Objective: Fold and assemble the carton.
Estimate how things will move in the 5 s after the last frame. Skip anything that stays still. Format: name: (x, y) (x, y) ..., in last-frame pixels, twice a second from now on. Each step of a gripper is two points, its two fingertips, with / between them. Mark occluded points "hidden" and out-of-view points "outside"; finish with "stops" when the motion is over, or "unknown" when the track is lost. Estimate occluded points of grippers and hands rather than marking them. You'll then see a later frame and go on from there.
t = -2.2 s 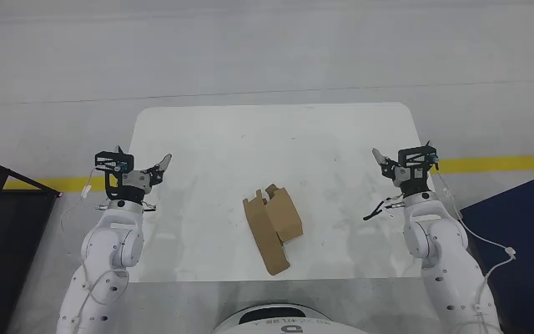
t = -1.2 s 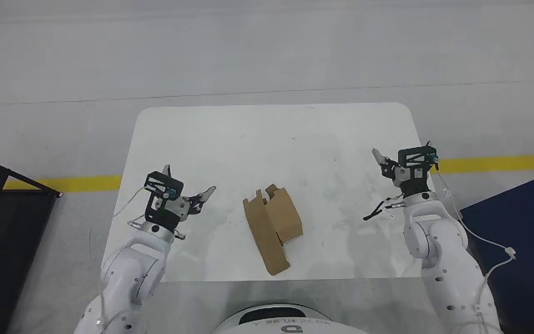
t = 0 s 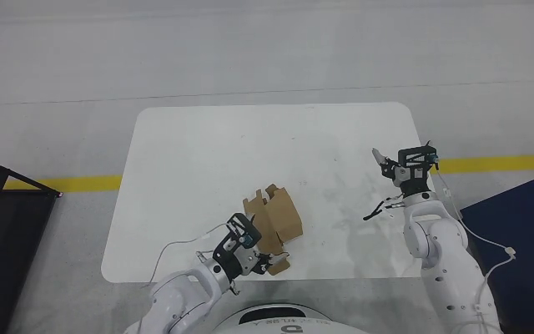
brown cardboard carton: (273, 226) (273, 226) (273, 226) (273, 226) (273, 226) (273, 226) (273, 226) (271, 221) (270, 218) stops
robot's left gripper: (250, 215)/(289, 256) (261, 217)/(297, 259) (266, 219)/(303, 262) (266, 219)/(303, 262) (266, 219)/(303, 262) (269, 219)/(305, 262) (259, 220)/(297, 257) (234, 216)/(274, 248) (213, 211)/(252, 240) (229, 214)/(250, 237) (244, 222)/(244, 223)

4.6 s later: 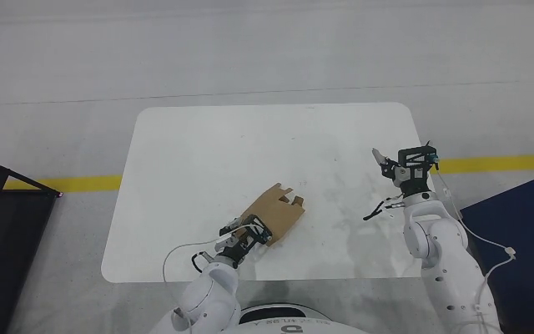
brown cardboard carton: (270, 217) (270, 215) (279, 201) (281, 211) (282, 221) (284, 225) (288, 223) (291, 220) (294, 218) stops
robot's left gripper: (233, 216)/(248, 232) (245, 221)/(245, 222) (250, 209)/(251, 209) (243, 209)/(244, 210) (238, 221)/(239, 221) (244, 220)/(244, 221) (242, 210)/(242, 211) (252, 206)/(253, 206) (258, 209)/(258, 209) (262, 206)/(263, 206) (262, 203)/(263, 204)
robot's right gripper: (370, 151)/(424, 142) (370, 151)/(423, 142) (370, 151)/(423, 142) (370, 151)/(424, 142) (370, 151)/(424, 142) (370, 151)/(424, 142) (359, 154)/(409, 140) (345, 201)/(373, 158) (350, 202)/(375, 156) (335, 201)/(358, 154) (326, 210)/(346, 160)

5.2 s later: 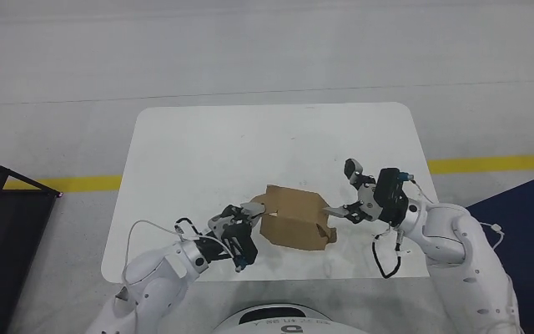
brown cardboard carton: (295, 217) (297, 208) (293, 207) (298, 212) (302, 215) (305, 217) (302, 219) (302, 222) (291, 230) (294, 229) (301, 227)
robot's left gripper: (264, 204)/(265, 204) (259, 199)/(259, 199) (255, 196)/(256, 197) (260, 202)/(261, 203) (266, 208)/(266, 209) (269, 213)/(269, 213) (266, 210)/(266, 211) (267, 213)/(267, 214) (267, 212)/(267, 213) (270, 214)/(270, 215) (271, 214)/(272, 215)
robot's right gripper: (322, 214)/(341, 163) (330, 215)/(349, 164) (336, 211)/(355, 160) (330, 210)/(350, 160) (323, 210)/(345, 162) (326, 210)/(348, 163) (341, 208)/(363, 161) (339, 215)/(359, 160) (318, 230)/(335, 171) (318, 236)/(333, 173) (309, 242)/(320, 179)

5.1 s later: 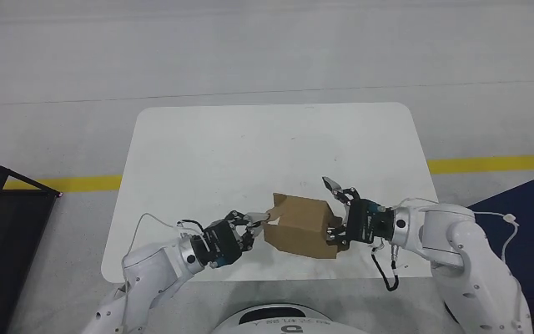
brown cardboard carton: (303, 226) (298, 218) (296, 217) (295, 216) (291, 212) (286, 205) (283, 202) (284, 204) (288, 210) (291, 215) (294, 218)
robot's left gripper: (271, 214)/(271, 215) (263, 207)/(264, 208) (260, 206)/(261, 207) (264, 208)/(265, 208) (257, 203)/(258, 203) (253, 200)/(253, 200) (249, 197)/(250, 198) (248, 198)/(248, 198) (254, 202)/(254, 203) (262, 209)/(262, 210) (262, 209)/(262, 209)
robot's right gripper: (308, 242)/(319, 180) (319, 238)/(333, 175) (343, 208)/(365, 151) (313, 211)/(336, 154) (320, 219)/(340, 158) (328, 218)/(350, 158) (321, 226)/(342, 169) (333, 223)/(353, 164) (323, 231)/(341, 166) (315, 231)/(331, 168) (312, 228)/(328, 167)

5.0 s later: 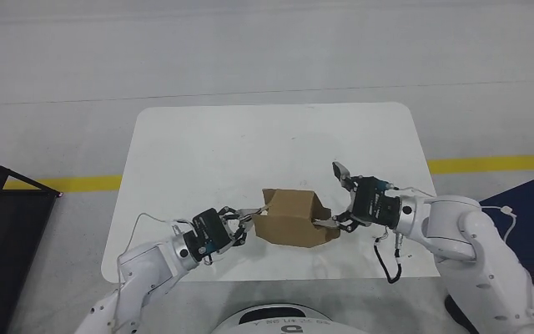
robot's right gripper: (312, 228)/(328, 167) (321, 232)/(335, 166) (310, 235)/(323, 171) (315, 233)/(329, 170) (312, 232)/(326, 171) (309, 231)/(323, 170) (310, 229)/(325, 168) (344, 199)/(368, 147) (338, 211)/(358, 158) (327, 219)/(346, 163) (322, 220)/(341, 163)

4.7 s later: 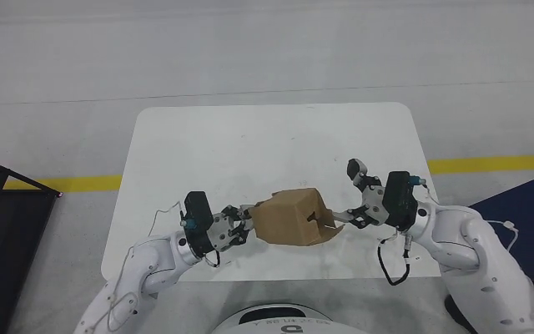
brown cardboard carton: (295, 217) (293, 220) (291, 216) (289, 215) (288, 213) (289, 215) (289, 214) (285, 212) (297, 234) (299, 236) (300, 239)
robot's left gripper: (265, 208)/(265, 209) (265, 208)/(265, 209) (263, 207)/(263, 207) (263, 206)/(263, 207) (262, 204)/(262, 205) (263, 206)/(264, 206) (263, 206)/(263, 207) (260, 205)/(260, 206) (272, 221)/(272, 221) (274, 223)/(274, 224) (276, 226)/(276, 226)
robot's right gripper: (325, 219)/(344, 163) (320, 222)/(339, 164) (328, 218)/(348, 162) (317, 224)/(336, 166) (320, 222)/(340, 164) (313, 223)/(332, 166) (314, 220)/(333, 165) (341, 235)/(354, 168) (330, 264)/(330, 194) (330, 272)/(324, 204) (330, 271)/(321, 210)

